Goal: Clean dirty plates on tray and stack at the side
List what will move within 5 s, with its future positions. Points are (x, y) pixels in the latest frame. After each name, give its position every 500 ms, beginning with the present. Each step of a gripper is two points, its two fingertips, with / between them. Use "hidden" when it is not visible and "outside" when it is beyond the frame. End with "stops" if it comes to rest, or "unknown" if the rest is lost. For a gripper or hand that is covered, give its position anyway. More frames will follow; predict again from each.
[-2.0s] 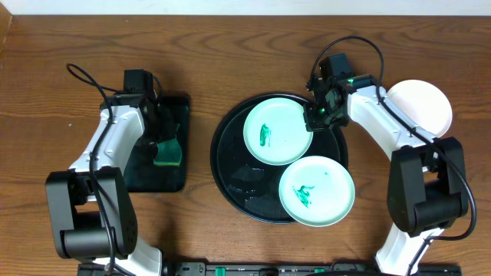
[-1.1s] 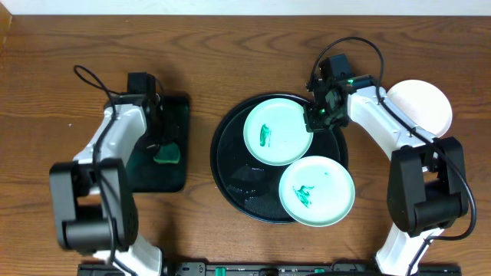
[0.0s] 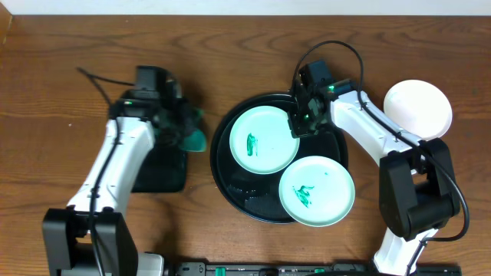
mint green plate: (265, 140) (262, 143) (259, 148) (259, 148) (259, 148) (256, 146) (256, 145) (259, 147) (258, 147) (258, 146) (266, 145)
mint green plate: (317, 191) (317, 191) (317, 191) (317, 191) (317, 191) (308, 194) (305, 196) (309, 196) stops
green sponge: (193, 132) (249, 136) (246, 143) (263, 152) (251, 151) (237, 142) (252, 146) (265, 149) (242, 142) (188, 140) (174, 148)
robot's left gripper: (190, 124)/(192, 123) (249, 127)/(250, 127) (248, 137)/(249, 137) (279, 152)/(281, 152) (242, 149)/(243, 149) (225, 134)/(227, 134) (261, 146)/(263, 146) (272, 147)/(274, 147) (238, 130)/(239, 130) (182, 129)/(184, 128) (154, 141)/(156, 140)
robot's right gripper: (295, 130)/(295, 130) (293, 135)/(293, 135) (291, 142)/(291, 142) (291, 142)/(291, 142) (290, 142)/(290, 142) (287, 143)/(287, 143) (289, 145)/(289, 145) stops

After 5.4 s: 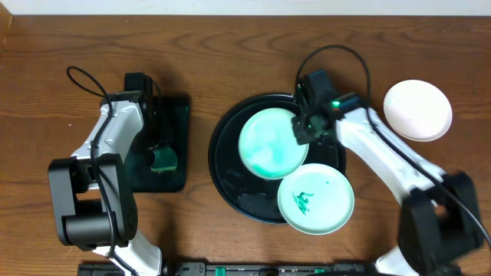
mint green plate: (273, 143) (288, 115) (295, 105) (306, 102) (307, 99) (299, 101) (296, 110) (300, 119) (376, 94) (392, 100) (408, 106)
robot's right gripper: (305, 131)/(305, 131) (317, 106)/(317, 106) (302, 85)/(302, 85) (303, 84)/(303, 84) (307, 83)/(307, 83) (302, 84)/(302, 84) (302, 100)/(302, 100) (329, 100)/(329, 100) (421, 103)/(421, 103) (454, 126)/(454, 126) (438, 121)/(453, 136)

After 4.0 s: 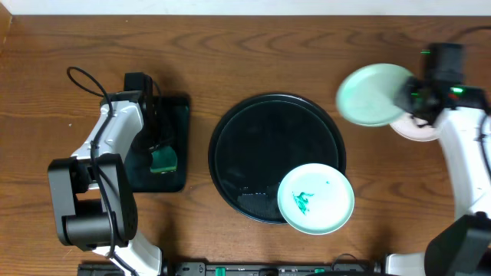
mint green plate: (376, 94) (392, 100) (408, 106) (415, 109) stops
mint green plate: (315, 199) (315, 199) (315, 199) (315, 199) (315, 199) (315, 199) (315, 199) (315, 199) (311, 194) (310, 182) (302, 168)
robot's right gripper: (421, 103)/(421, 103) (454, 126)/(454, 126) (438, 121)/(453, 136) (404, 95)/(431, 112) (349, 167)/(375, 177) (331, 217)/(354, 228) (328, 218)/(347, 234) (337, 202)/(352, 217) (339, 199)/(351, 211) (339, 197)/(339, 197) (331, 179)/(331, 179)

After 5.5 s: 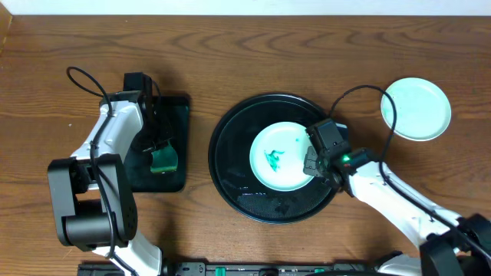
mint green plate: (285, 156) (283, 157) (281, 157) (280, 157) (277, 157) (275, 158) (275, 158) (275, 158) (273, 158) (271, 158) (269, 159)
green sponge: (163, 154) (163, 154) (163, 156) (174, 148) (206, 136) (244, 142) (268, 151) (282, 159) (281, 163) (273, 161) (265, 160)
robot's left gripper: (160, 144)/(161, 143) (154, 146)/(167, 141) (161, 147)/(163, 146) (165, 138)/(167, 137) (209, 130)/(210, 130) (251, 133)/(252, 133) (266, 147)/(268, 147) (298, 161)/(300, 160) (256, 156)/(258, 156) (235, 147)/(236, 147) (252, 150)/(254, 151)
robot's right gripper: (319, 161)/(319, 161) (316, 161)/(316, 161) (315, 162)/(315, 162) (314, 162)/(314, 162) (310, 163)/(310, 163) (307, 161)/(307, 161) (307, 161)/(307, 161) (307, 161)/(307, 161) (300, 163)/(300, 163) stops

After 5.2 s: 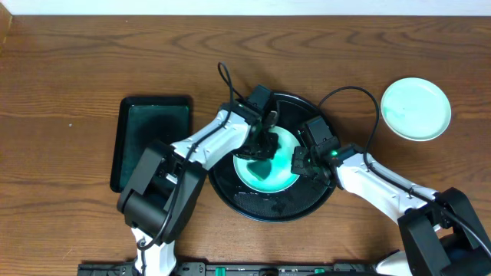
mint green plate: (268, 159) (268, 159) (268, 159) (268, 157) (268, 153) (272, 143) (278, 133) (283, 124) (287, 120) stops
green sponge: (262, 159) (253, 154) (245, 148) (222, 145) (176, 146) (166, 147) stops
robot's left gripper: (268, 156)/(269, 157) (289, 160)/(290, 160) (252, 141)/(254, 141) (223, 136)/(224, 136) (166, 136)/(168, 135) (158, 137)/(160, 136) stops
robot's right gripper: (301, 163)/(301, 163) (302, 163)/(302, 163) (302, 163)/(302, 163) (302, 163)/(302, 163) (299, 139)/(299, 139) (300, 119)/(300, 119) (284, 107)/(284, 107) (282, 110)/(282, 110) (287, 108)/(287, 108) (287, 109)/(287, 109) (294, 111)/(294, 111)

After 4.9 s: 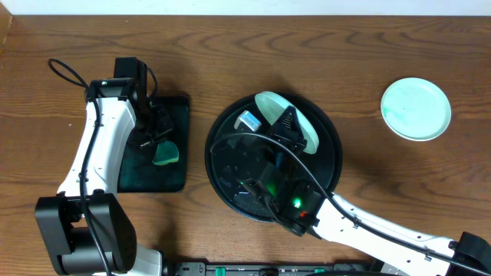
mint green plate: (287, 123) (300, 123) (367, 105) (400, 107) (417, 112) stops
green sponge: (166, 147) (166, 147) (166, 147) (166, 147) (166, 147) (166, 146) (161, 145) (150, 148) stops
robot's left gripper: (160, 137)/(162, 136) (160, 137)/(162, 136) (160, 137)/(162, 136) (160, 136)/(162, 136) (160, 136)/(162, 136) (160, 136)/(162, 136) (158, 134)/(160, 134) (143, 140)/(145, 140) (138, 144)/(159, 138) (139, 116)/(167, 112) (127, 143)/(167, 145)
robot's right gripper: (291, 109)/(291, 109) (322, 115)/(322, 115) (402, 98)/(402, 98) (470, 134)/(470, 134) (450, 127)/(450, 127) (435, 115)/(451, 135) (409, 80)/(440, 100) (382, 84)/(425, 92) (363, 97)/(409, 96) (368, 105)/(420, 93) (368, 123)/(419, 111)

